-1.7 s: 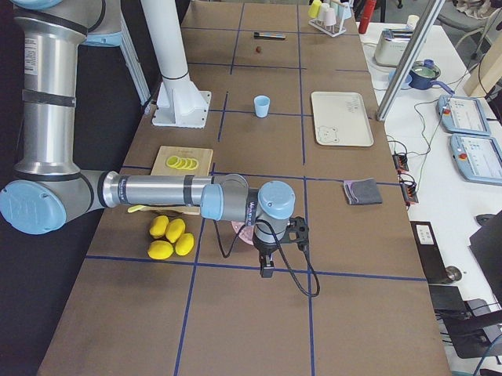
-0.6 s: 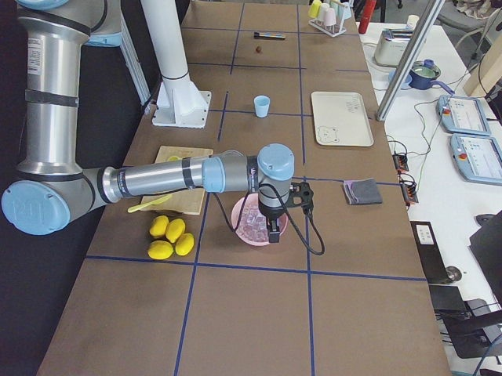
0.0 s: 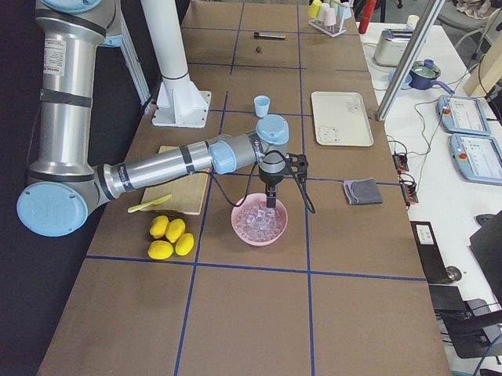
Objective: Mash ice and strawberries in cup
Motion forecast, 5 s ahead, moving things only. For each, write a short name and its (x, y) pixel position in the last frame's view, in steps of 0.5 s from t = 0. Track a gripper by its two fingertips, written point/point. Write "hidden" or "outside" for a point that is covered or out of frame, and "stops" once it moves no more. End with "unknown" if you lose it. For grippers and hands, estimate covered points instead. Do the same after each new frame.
clear ice cube: (261, 218) (261, 218) (261, 218) (261, 218) (261, 218) (261, 218) (262, 213) (264, 204) (266, 193) (270, 155) (272, 120)
robot's right gripper: (271, 184)/(271, 207) (269, 186)/(266, 206) (268, 195)/(266, 213) (265, 200)/(264, 215) (264, 203)/(263, 218) (263, 206)/(262, 219) (262, 207)/(261, 218) (262, 210)/(262, 215) (269, 189)/(269, 193) (279, 154)/(279, 158) (272, 115)/(272, 119)

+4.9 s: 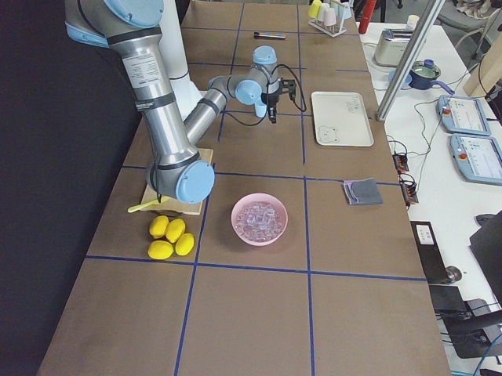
clear ice cube: (273, 122) (266, 109) (259, 97) hidden hidden hidden hidden hidden hidden hidden hidden
robot's right gripper: (274, 120)/(274, 124) (263, 98)/(262, 101) (260, 96)/(260, 99) (261, 95)/(260, 103) (268, 96)/(266, 108) (281, 118)/(282, 131) (278, 153)/(282, 171) (262, 191)/(268, 211) (260, 209)/(265, 229) (260, 216)/(264, 233) (259, 220)/(262, 232)

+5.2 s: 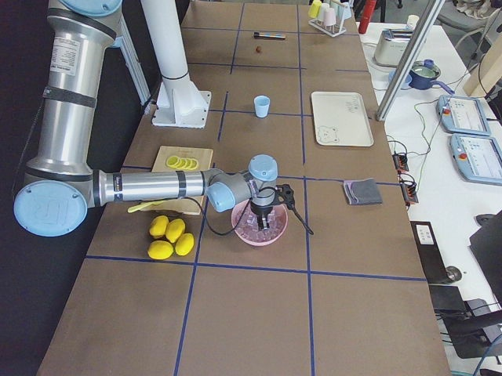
clear ice cube: (264, 229) (272, 218) (288, 171) (286, 143) (277, 122) (269, 101) (262, 98) hidden hidden hidden hidden
robot's right gripper: (260, 221)/(262, 230) (266, 216)/(268, 221) (287, 169)/(288, 174) (283, 122)/(284, 127) (273, 103)/(273, 107) (269, 92)/(269, 95) (265, 96)/(264, 99) (262, 92)/(258, 103) (263, 89)/(260, 102) (273, 99)/(271, 113) (277, 134)/(278, 151)

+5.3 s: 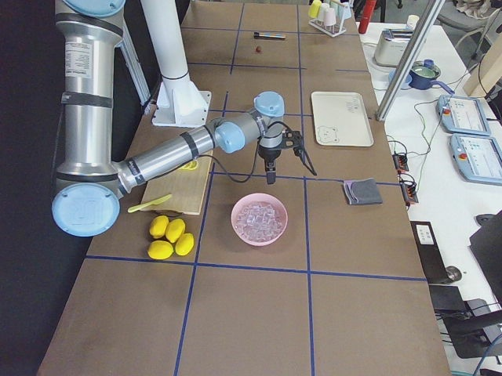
clear ice cube: (246, 224) (246, 224) (246, 224) (246, 224) (246, 224) (254, 200) (265, 169) (275, 138) (269, 118) (262, 99) hidden
robot's right gripper: (269, 163)/(270, 183) (260, 187)/(259, 206) (260, 203)/(258, 219) (253, 211)/(252, 225) (249, 215)/(248, 227) (250, 214)/(250, 220) (266, 178)/(267, 183) (274, 135)/(274, 139) (268, 99)/(268, 103) (262, 91)/(262, 95) (257, 94)/(257, 98)

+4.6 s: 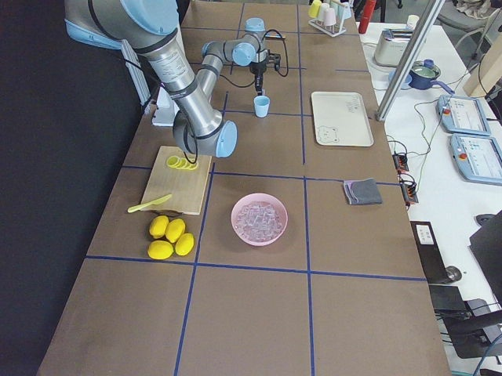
robot's left gripper: outside outside/(272, 0) outside outside outside outside/(284, 0) outside/(283, 4) (279, 19)/(274, 25) (268, 34)/(264, 41) (263, 42)/(258, 49) (260, 44)/(256, 52)
robot's right gripper: (260, 92)/(260, 96) (257, 94)/(256, 99) (265, 88)/(264, 99) (298, 101)/(299, 115) (313, 151)/(321, 169) (285, 217)/(294, 242) (262, 246)/(266, 275) stops

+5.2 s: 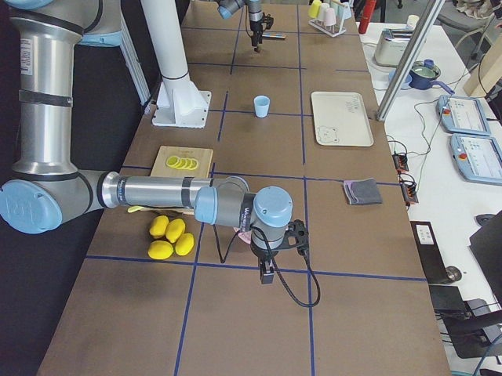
red strawberry: (258, 49) (258, 49) (260, 49) (262, 50) (262, 63) (261, 75) (261, 88) (259, 95) hidden hidden hidden
robot's left gripper: (260, 45)/(256, 52) (260, 47)/(256, 52) (260, 48)/(259, 51) (263, 48)/(262, 51) (262, 60)/(262, 63) (262, 73)/(262, 76) (260, 87)/(260, 90) (259, 88)/(260, 92) (258, 82)/(259, 92) (267, 57)/(265, 67) (283, 19)/(278, 28)

